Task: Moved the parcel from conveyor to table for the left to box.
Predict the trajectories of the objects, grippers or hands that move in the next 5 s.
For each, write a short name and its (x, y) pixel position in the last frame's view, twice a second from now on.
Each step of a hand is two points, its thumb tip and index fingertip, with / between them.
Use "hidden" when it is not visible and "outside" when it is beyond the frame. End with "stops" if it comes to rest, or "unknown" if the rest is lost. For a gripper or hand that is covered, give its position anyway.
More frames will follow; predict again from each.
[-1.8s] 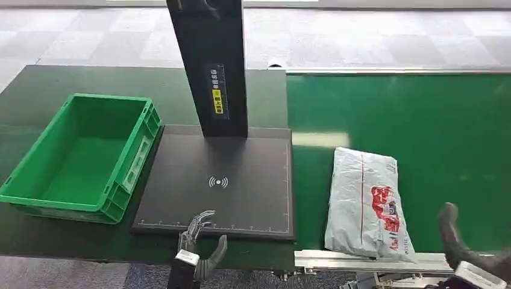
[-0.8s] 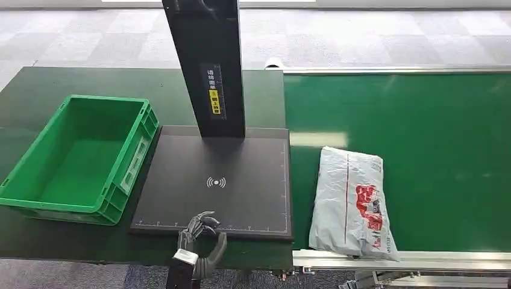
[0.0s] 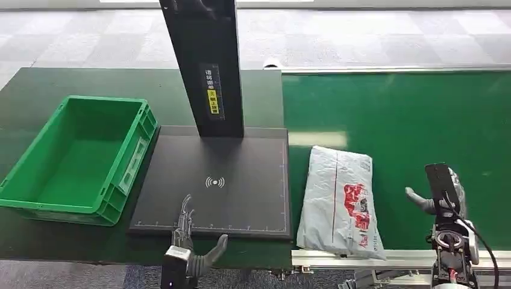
grey parcel bag with red print: (339, 204) (333, 204) (325, 200) (314, 198) (318, 193) (372, 174) (394, 154) (325, 161) (277, 179) (223, 203) (198, 214)
left robot hand: (225, 236)/(190, 196) (226, 234)/(191, 194) (231, 228)/(197, 186) (237, 224)/(205, 181) (231, 221)/(196, 182) (224, 226)/(187, 190) (223, 225)/(187, 185) (221, 212)/(185, 168) (204, 190)/(162, 148) (180, 159)/(128, 120) (162, 151)/(99, 112)
right robot hand: (406, 189)/(448, 169) (382, 197)/(416, 177) (328, 199)/(351, 176) (297, 191)/(317, 176) (309, 179)/(323, 168) (371, 161)/(392, 154) (395, 141)/(421, 132) (325, 137)/(341, 124) (279, 153)/(292, 139) (219, 178)/(228, 161) (187, 191)/(193, 170)

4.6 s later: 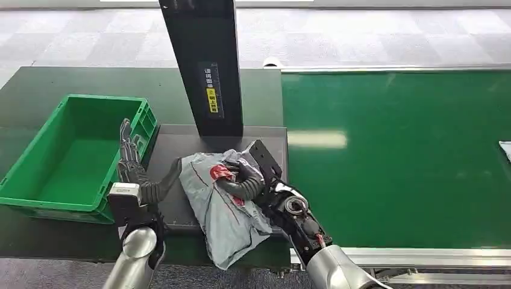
grey parcel bag with red print: (226, 204) (192, 217) (192, 204) (194, 202) (196, 200) (187, 194) (175, 194) (170, 200) (161, 196) (130, 153) (105, 103)
grey parcel bag with red print: (507, 151) (505, 156) (504, 160) (503, 169) (502, 178) (500, 185) (499, 190) (499, 192) (498, 193) (496, 193) (491, 193)
left robot hand: (179, 159)/(126, 120) (157, 148)/(93, 110) (143, 153)/(76, 113) (177, 167)/(138, 130) (210, 180)/(200, 147) (211, 180)/(210, 152) (195, 175)/(189, 160) (187, 176)/(180, 168) (164, 171)/(156, 159) (107, 125)/(94, 107) (81, 74)/(61, 55)
right robot hand: (217, 180)/(226, 163) (179, 193)/(185, 172) (215, 156)/(235, 113) (293, 156)/(347, 122) (370, 155)/(460, 130) (404, 159)/(507, 139) (404, 162)/(508, 141) (404, 164)/(507, 141) (405, 168)/(508, 146) (403, 168)/(504, 147) (391, 158)/(486, 132)

